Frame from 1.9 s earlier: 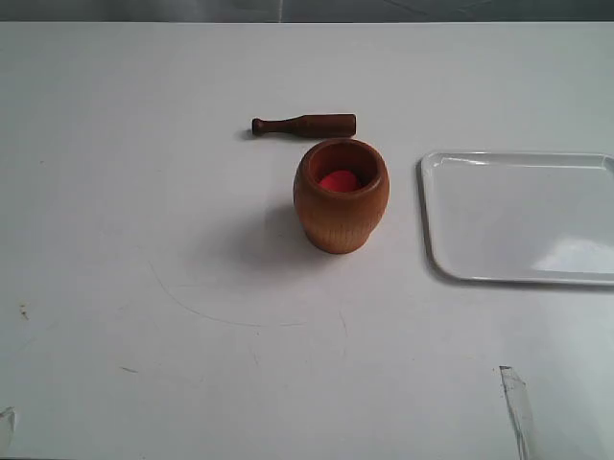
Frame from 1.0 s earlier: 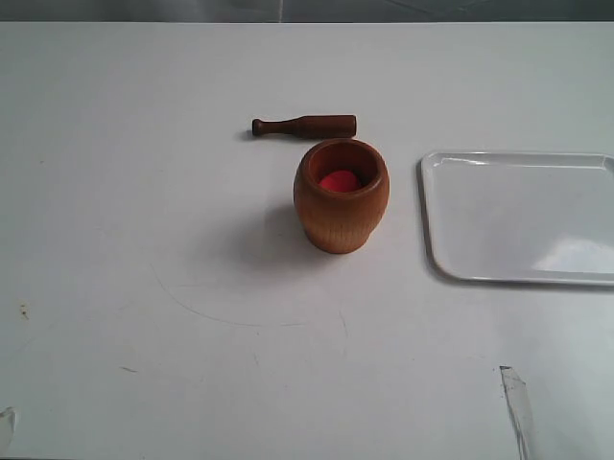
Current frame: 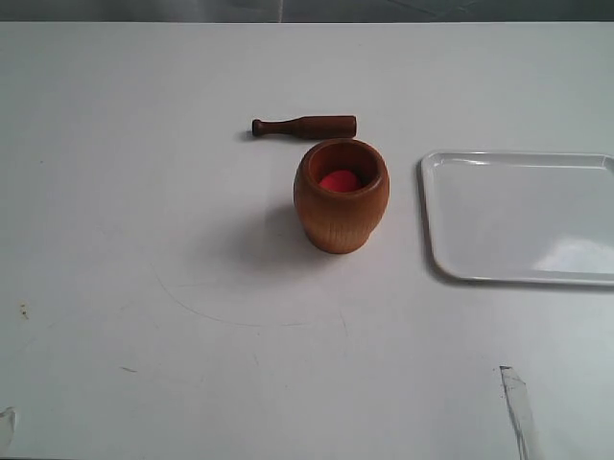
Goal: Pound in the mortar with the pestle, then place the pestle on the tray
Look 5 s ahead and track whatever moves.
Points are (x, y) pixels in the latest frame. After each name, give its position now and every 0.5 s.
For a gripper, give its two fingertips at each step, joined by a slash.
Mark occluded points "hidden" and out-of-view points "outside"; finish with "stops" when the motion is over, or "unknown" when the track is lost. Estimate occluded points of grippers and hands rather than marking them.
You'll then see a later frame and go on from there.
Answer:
brown wooden pestle: (306, 126) (306, 126) (306, 126) (306, 126) (306, 126) (306, 126) (306, 137) (306, 93) (328, 50) (349, 23) (365, 57)
robot's right gripper: outside outside outside (268, 84)/(268, 84) (263, 129)/(274, 100) (270, 145)/(280, 116) (270, 150)/(277, 129) (259, 84)/(265, 70) outside outside outside

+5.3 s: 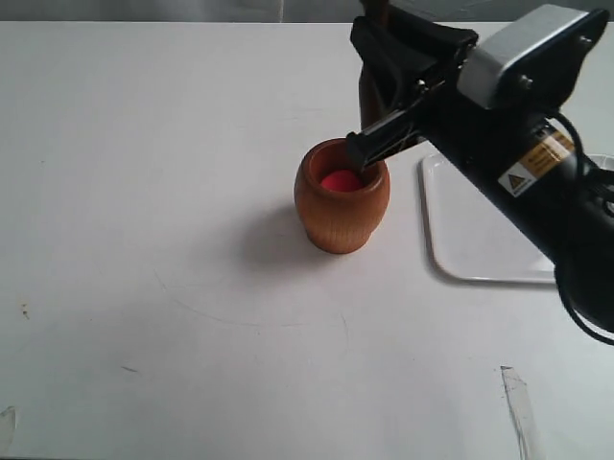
brown wooden pestle: (374, 77) (333, 133) (346, 74) (351, 42) (341, 65) (335, 89) (337, 105) (346, 47) (332, 120) (465, 58) (506, 143)
robot's right gripper: (360, 24)/(382, 12) (313, 95)/(330, 86) (312, 52)/(332, 42) (304, 75)/(322, 65) outside (305, 76)/(323, 67) (313, 26)/(334, 16) outside (302, 107)/(319, 98) outside (488, 116)/(509, 108)

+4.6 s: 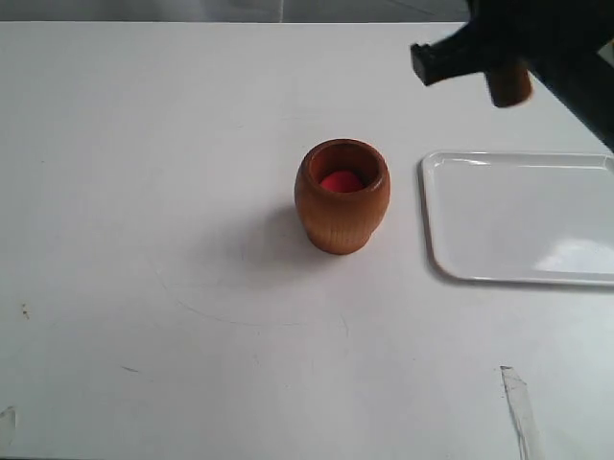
brown wooden pestle: (498, 40) (508, 169) (516, 221) (521, 221) (527, 221) (520, 225) stops
robot's right gripper: outside (480, 147)/(499, 139) (484, 201)/(501, 193) (488, 198)/(505, 191) (487, 142)/(534, 127) outside outside (548, 319)/(548, 319) (546, 323)/(546, 323) (582, 312)/(582, 312) outside

